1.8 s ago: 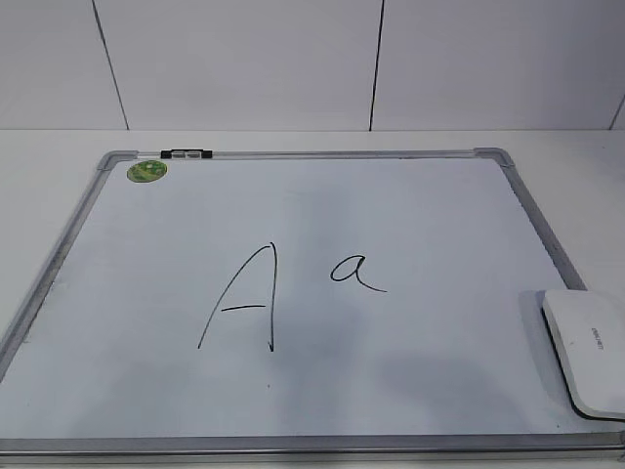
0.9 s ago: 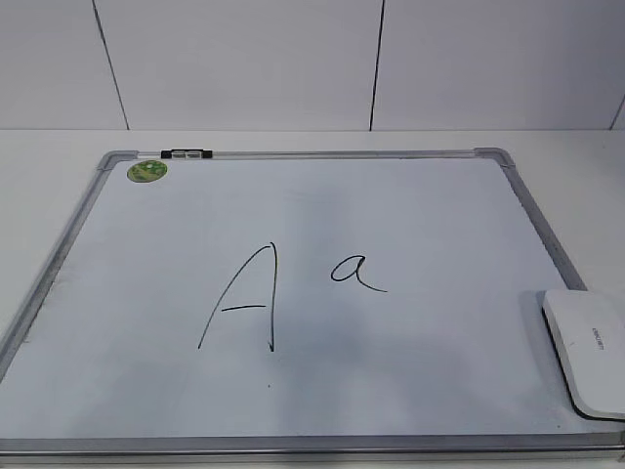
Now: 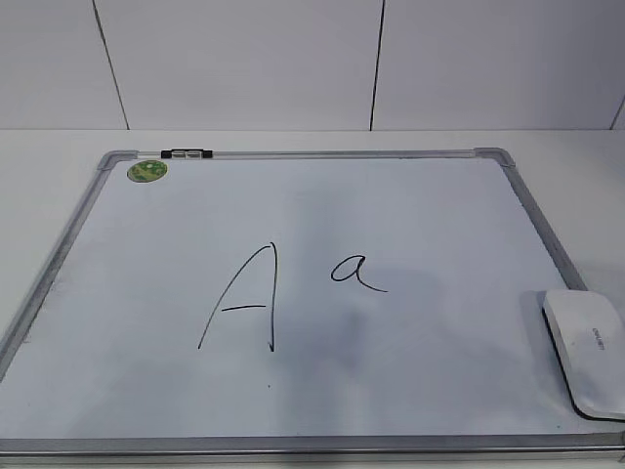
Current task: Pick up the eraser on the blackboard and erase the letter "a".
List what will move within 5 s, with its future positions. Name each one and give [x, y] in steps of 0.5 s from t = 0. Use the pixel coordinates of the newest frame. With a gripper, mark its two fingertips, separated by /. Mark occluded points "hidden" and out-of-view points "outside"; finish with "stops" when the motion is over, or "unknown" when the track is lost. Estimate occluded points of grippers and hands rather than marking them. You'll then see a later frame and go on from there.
robot's right gripper: outside outside outside outside [588, 380]/outside [573, 351]/outside [566, 356]/outside [554, 360]/outside [551, 363]/outside [559, 363]/outside [561, 363]/outside

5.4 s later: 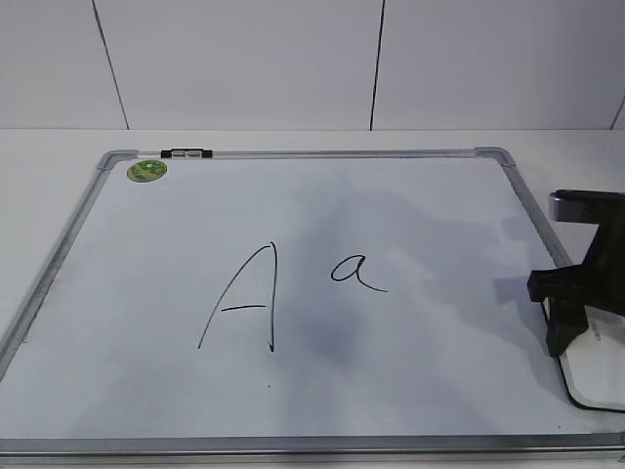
white eraser: [591, 345] [588, 335] [586, 325] [581, 321] [575, 322] [571, 322] [570, 322] [569, 303] [538, 266] [488, 256] [451, 255]
robot's left gripper: outside outside outside outside outside outside outside outside/[19, 194] [25, 239]/[48, 235] [39, 281]/[61, 277] [47, 287]/[62, 284]
robot's right gripper: [558, 355]/[623, 360] [559, 337]/[623, 341] [557, 325]/[622, 330] [550, 326]/[615, 331] [544, 326]/[608, 333] [535, 325]/[597, 333] [535, 326]/[597, 333] [537, 316]/[599, 322] [513, 265]/[571, 264] [433, 253]/[485, 243] [418, 260]/[470, 247]

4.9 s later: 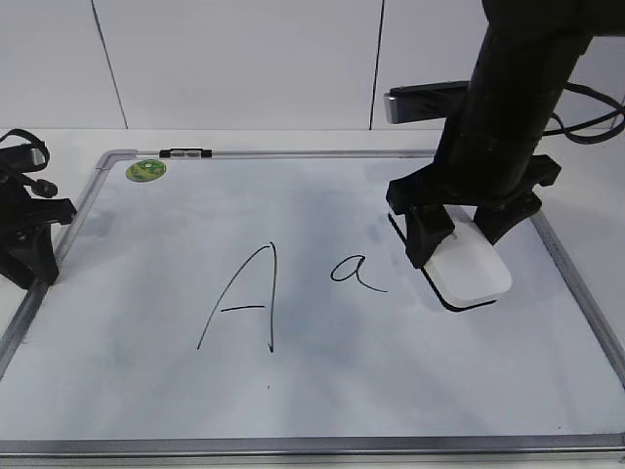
white eraser: [450, 255] [449, 255] [432, 261] [411, 272] [397, 279] [370, 291] [379, 285] [396, 275] [444, 224] [499, 161] [540, 193]
robot's right gripper: [417, 262]/[469, 249] [420, 259]/[472, 246] [404, 268]/[451, 254] [382, 280]/[427, 267] [369, 293]/[413, 277] [340, 308]/[384, 288] [366, 290]/[411, 276] [374, 285]/[419, 272] [362, 220]/[412, 209] [448, 141]/[504, 139] [508, 202]/[566, 197]

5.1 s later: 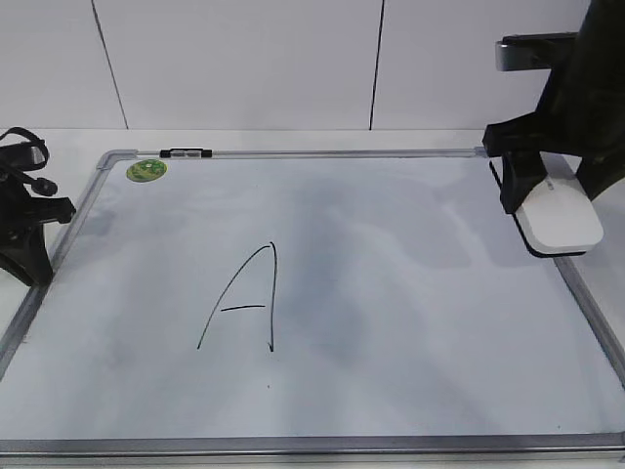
white eraser: [546, 204] [548, 241] [528, 245] [529, 247] stops
robot's left gripper: [55, 285]/[56, 284] [55, 285]/[56, 284] [55, 285]/[57, 284] [55, 285]/[57, 284] [55, 285]/[57, 284] [55, 285]/[56, 285] [55, 285]/[56, 285] [55, 285]/[57, 285] [37, 278]/[65, 273] [29, 194]/[60, 190] [15, 111]/[44, 105]
robot's right gripper: [511, 206]/[569, 201] [515, 244]/[571, 242] [499, 248]/[549, 247] [500, 252]/[549, 250] [500, 252]/[549, 250] [503, 252]/[553, 249] [503, 252]/[555, 248] [498, 254]/[558, 251] [498, 254]/[558, 251] [504, 226]/[564, 222] [553, 118]/[618, 117]

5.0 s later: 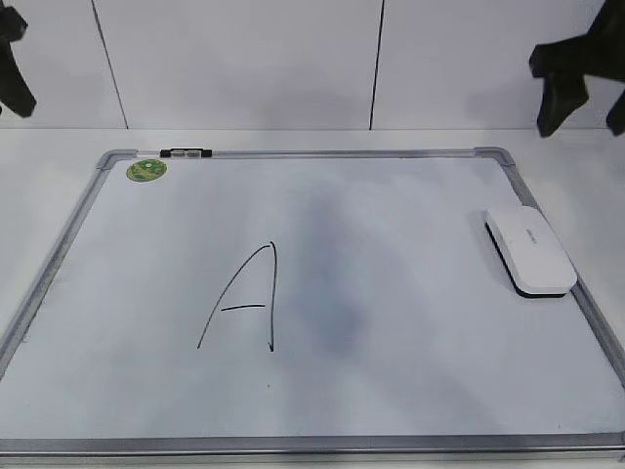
robot's left gripper: [18, 121]/[47, 114] outside outside outside outside outside outside outside outside outside outside
robot's right gripper: [546, 130]/[610, 129] outside outside outside outside outside outside outside outside outside outside

